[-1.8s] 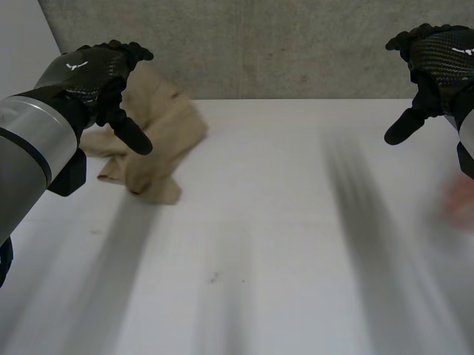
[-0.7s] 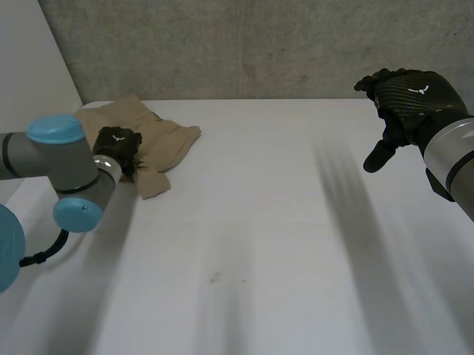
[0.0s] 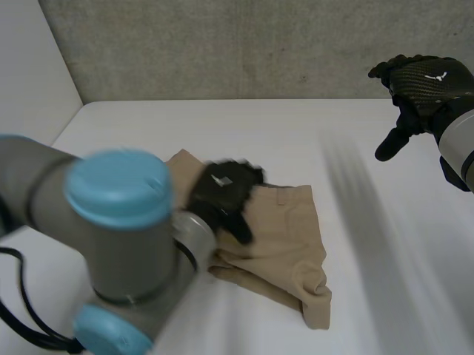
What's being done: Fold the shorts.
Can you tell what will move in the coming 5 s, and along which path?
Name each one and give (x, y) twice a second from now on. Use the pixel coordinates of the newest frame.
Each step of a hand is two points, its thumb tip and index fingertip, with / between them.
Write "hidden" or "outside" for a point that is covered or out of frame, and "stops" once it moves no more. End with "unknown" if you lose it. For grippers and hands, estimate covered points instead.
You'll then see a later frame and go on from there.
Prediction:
khaki shorts: (226, 231) (226, 231) (207, 214) (241, 235) (259, 246) (259, 246) (259, 244) (268, 167) (270, 174) (270, 177) (267, 193)
left robot hand: (247, 239)/(261, 180) (141, 206)/(148, 164) (144, 135)/(145, 122) (201, 197)/(216, 148) (232, 210)/(258, 147) (250, 229)/(290, 181) (265, 226)/(291, 203) outside (111, 67)/(126, 37) (180, 86)/(185, 63) (171, 125)/(182, 66)
right robot hand: (380, 155)/(371, 74) (371, 172)/(355, 95) (373, 174)/(358, 98) (382, 161)/(367, 82) (377, 213)/(355, 138) (356, 287)/(329, 215) (348, 266)/(333, 240) outside (412, 70)/(402, 44) (346, 93)/(337, 67) (356, 167)/(334, 114)

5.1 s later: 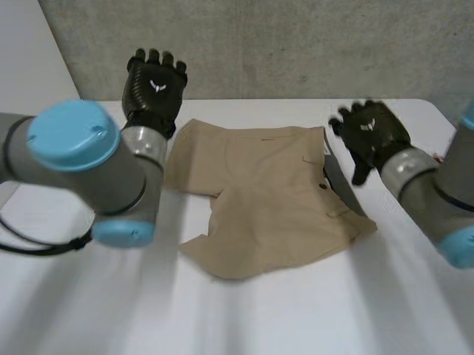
khaki shorts: (267, 196) (267, 196) (266, 195) (258, 193) (247, 191) (236, 189) (242, 208) (254, 232) (264, 248) (270, 233) (274, 229)
left robot hand: (170, 133)/(181, 67) (173, 252)/(183, 194) (179, 297)/(188, 243) (171, 279)/(182, 228) (152, 251)/(166, 207) (133, 222)/(150, 185) (137, 226)/(153, 193) (147, 238)/(162, 207) (165, 235)/(179, 208) (218, 174)/(231, 155) (216, 180)/(233, 146)
right robot hand: (358, 181)/(333, 124) (362, 227)/(341, 191) (361, 233)/(346, 213) (362, 218)/(349, 204) (365, 208)/(354, 194) (368, 197)/(359, 183) (382, 210)/(372, 196) (400, 228)/(388, 213) (409, 239)/(396, 223) (387, 222)/(374, 201) (381, 217)/(364, 185)

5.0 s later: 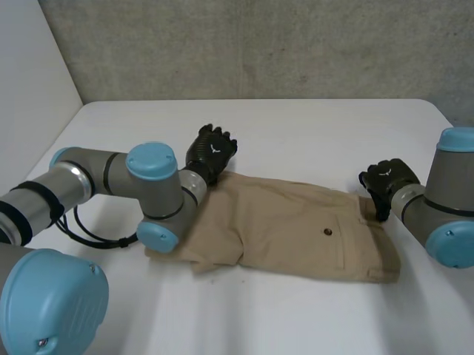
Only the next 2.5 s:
khaki shorts: (274, 229) (274, 229) (296, 231) (318, 233) (297, 241) (267, 250)
left robot hand: (216, 180)/(233, 146) (201, 161)/(224, 106) (187, 179)/(205, 116) (172, 198)/(186, 125) (167, 193)/(179, 116) (164, 182)/(176, 102)
right robot hand: (381, 217)/(364, 185) (390, 194)/(372, 133) (420, 216)/(404, 175) (450, 238)/(436, 217) (375, 239)/(350, 199) (276, 234)/(235, 165)

